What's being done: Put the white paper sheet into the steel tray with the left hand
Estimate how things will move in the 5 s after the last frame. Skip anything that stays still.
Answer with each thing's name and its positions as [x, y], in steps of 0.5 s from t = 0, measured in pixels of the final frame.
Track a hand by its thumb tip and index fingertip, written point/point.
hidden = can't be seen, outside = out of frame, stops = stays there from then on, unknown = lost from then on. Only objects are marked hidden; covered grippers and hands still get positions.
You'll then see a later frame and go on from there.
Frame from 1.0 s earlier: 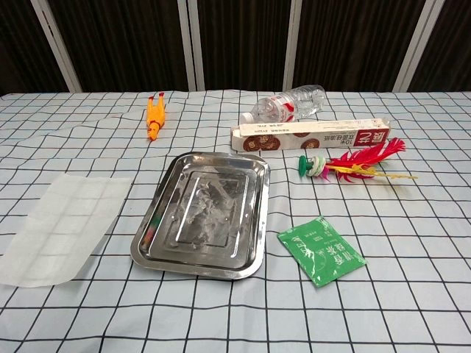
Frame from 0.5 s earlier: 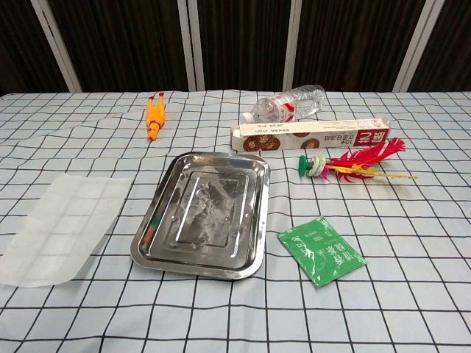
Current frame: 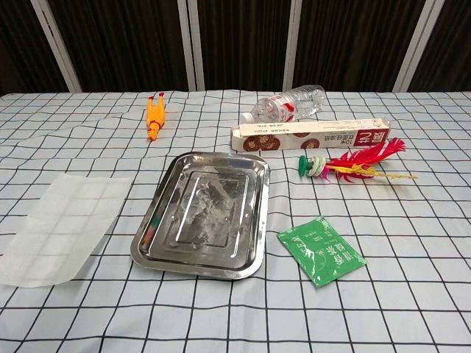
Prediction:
white paper sheet: [65, 228] [65, 228] [68, 226] [75, 219] [79, 217] [97, 189] [137, 122] [202, 191] [208, 213] [202, 213] [199, 213]
left robot hand: outside [0, 279]/[6, 233] [5, 282]/[32, 241] [23, 273]/[44, 248] [25, 258]/[32, 250] [46, 181]/[48, 177] [126, 65]/[127, 57] [152, 154]/[153, 150] [155, 217]/[159, 213] [149, 225]/[157, 220] [139, 244]/[188, 161]

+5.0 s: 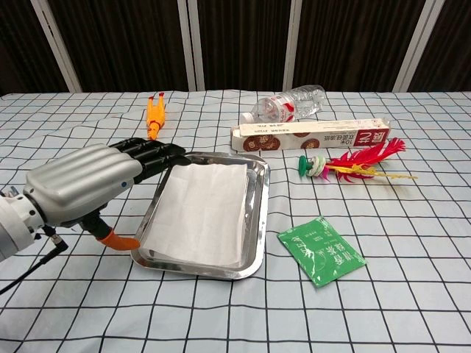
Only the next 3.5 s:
left robot hand: [139, 244]/[188, 161] [105, 257]/[166, 178] [99, 277]/[168, 214] [133, 268]/[190, 228] [137, 273]/[193, 235] [140, 271]/[195, 233] [137, 262]/[195, 214] [110, 261]/[179, 182]

